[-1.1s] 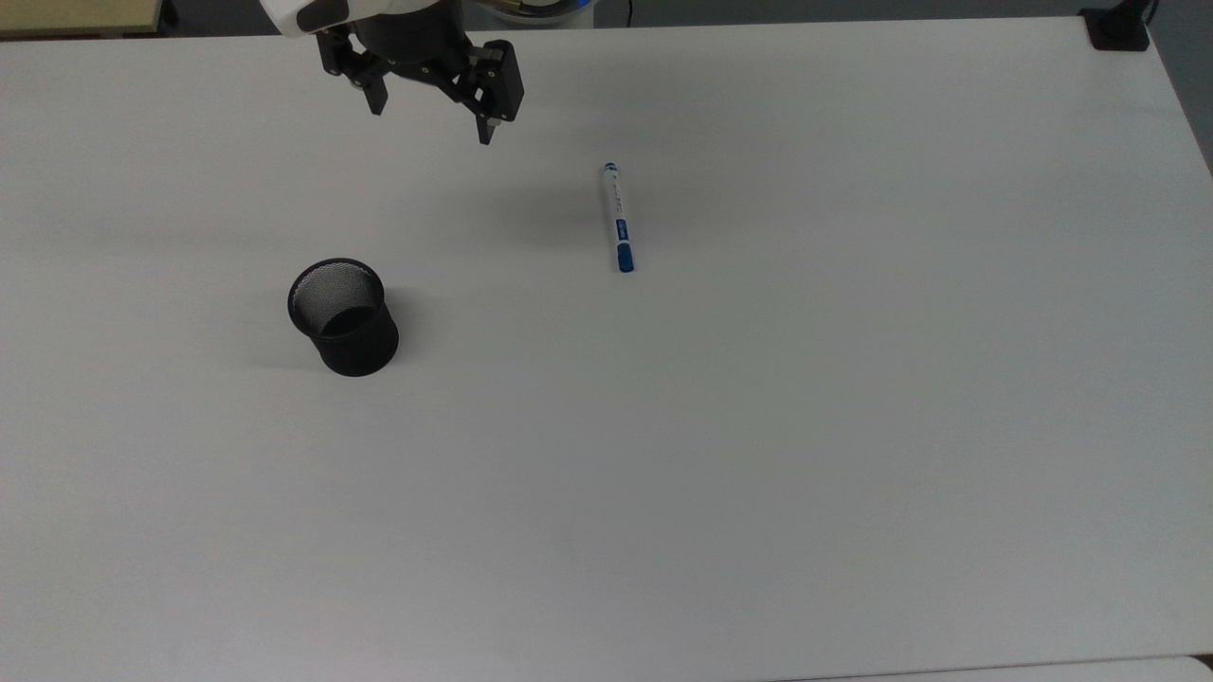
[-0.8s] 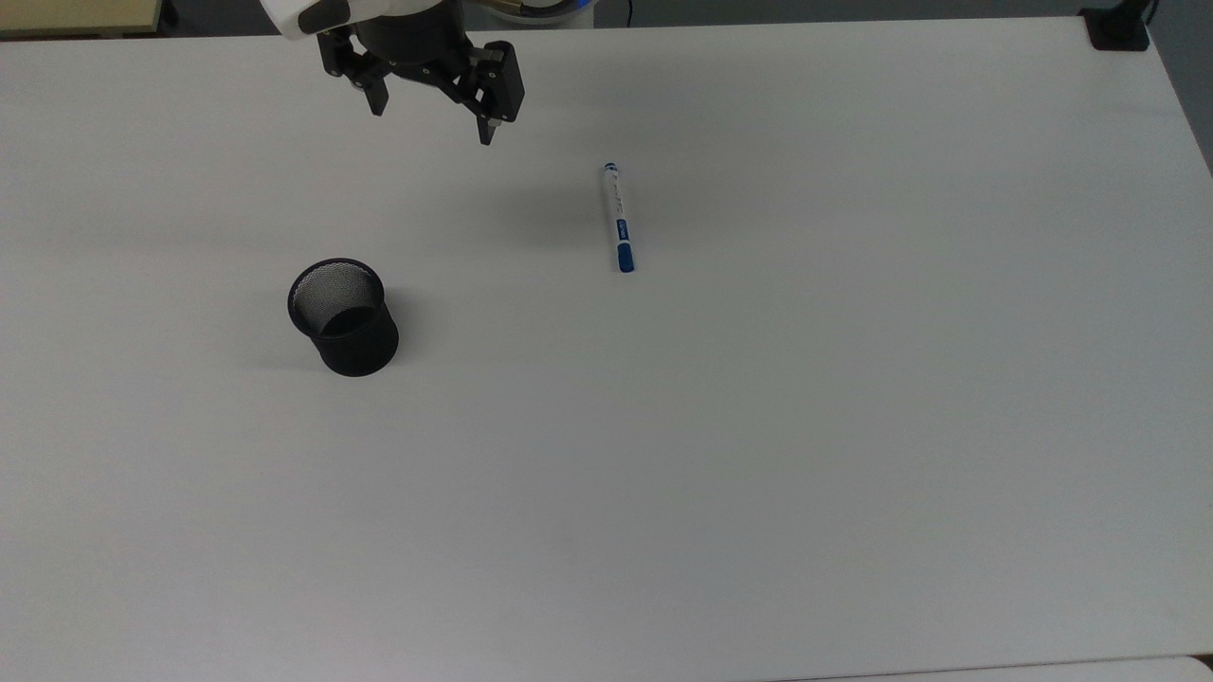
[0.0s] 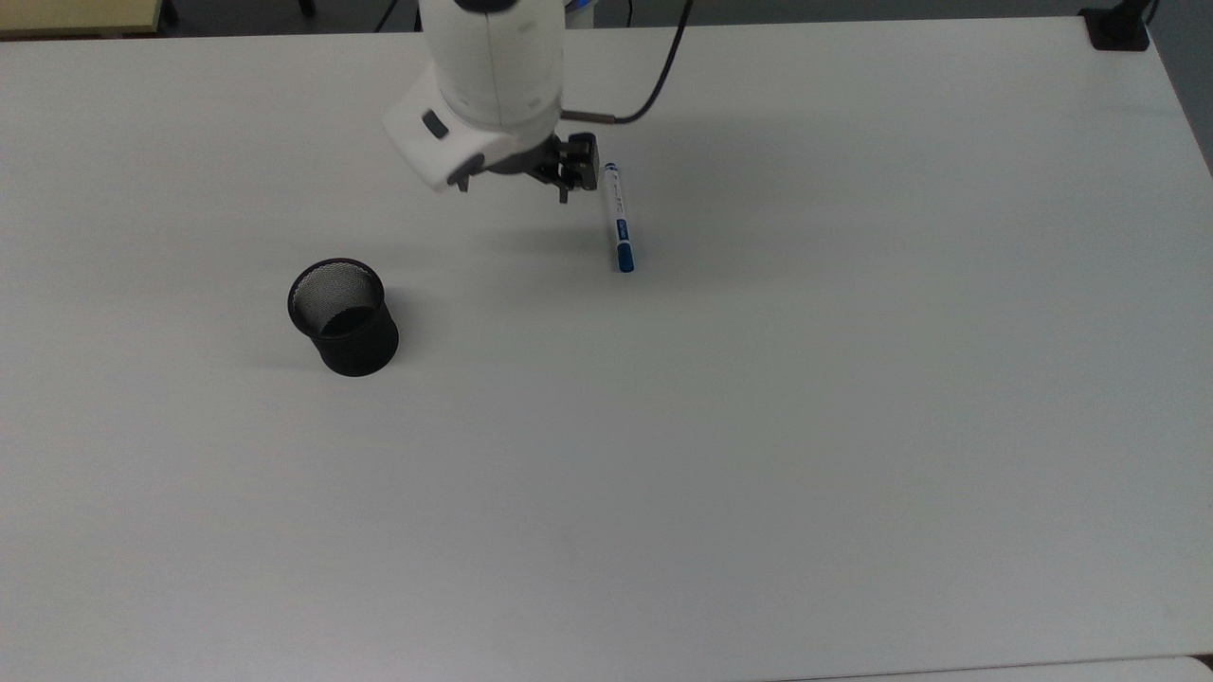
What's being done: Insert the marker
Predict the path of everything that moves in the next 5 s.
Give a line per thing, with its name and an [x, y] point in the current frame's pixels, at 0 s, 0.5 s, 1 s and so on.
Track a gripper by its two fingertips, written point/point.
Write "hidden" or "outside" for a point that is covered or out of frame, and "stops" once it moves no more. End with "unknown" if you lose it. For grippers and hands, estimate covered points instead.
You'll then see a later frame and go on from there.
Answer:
blue and white marker: [618, 218] [618, 218] [618, 218] [618, 219] [614, 222] [557, 231] [436, 192] [316, 213] [270, 271] [280, 312] [315, 314]
gripper: [468, 182]/[559, 192] [555, 216]/[634, 215] [594, 243]/[658, 239] [610, 258]/[644, 256] [618, 259]/[633, 258] [560, 275]/[577, 276] [414, 230]/[434, 233] [280, 235]/[301, 239] [216, 290]/[236, 296] [245, 331]/[263, 337] [283, 336]/[301, 342]

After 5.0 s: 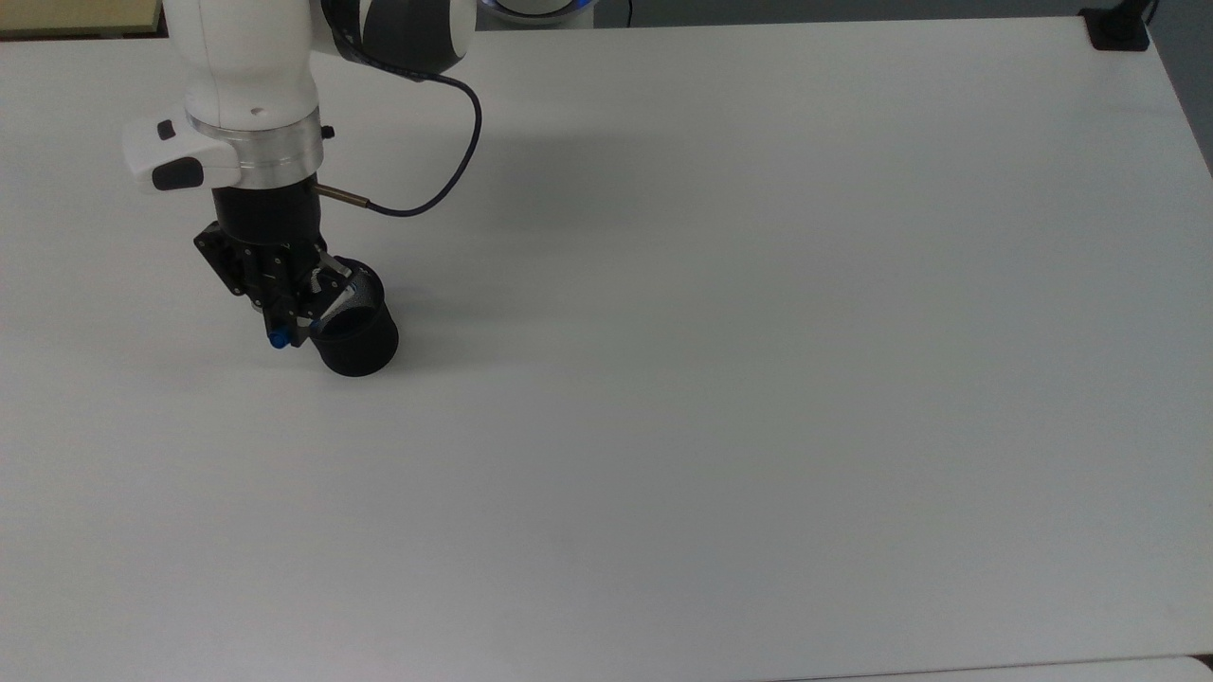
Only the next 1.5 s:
gripper: [283, 336]/[301, 342] [259, 323]/[325, 343] [286, 259]/[362, 281] [354, 156]/[449, 174]

